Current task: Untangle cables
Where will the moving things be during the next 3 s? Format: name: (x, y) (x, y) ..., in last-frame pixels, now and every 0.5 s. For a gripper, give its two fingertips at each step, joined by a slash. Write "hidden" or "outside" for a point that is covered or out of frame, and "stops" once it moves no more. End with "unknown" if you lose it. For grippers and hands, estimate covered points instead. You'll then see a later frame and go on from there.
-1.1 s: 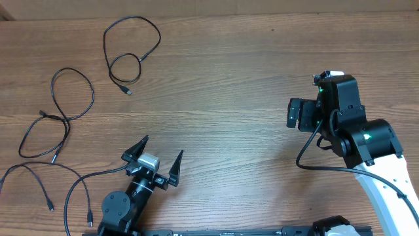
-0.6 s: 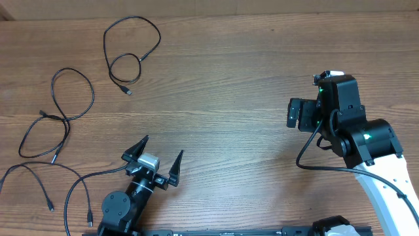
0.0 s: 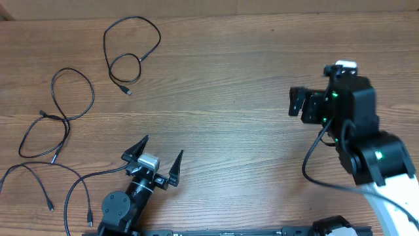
robot's right gripper: (294, 90)/(332, 94) (279, 99)/(311, 92) (288, 130)/(319, 117) (291, 136)/(322, 125) (300, 132)/(329, 130) (303, 131)/(334, 131) (303, 131)/(334, 131)

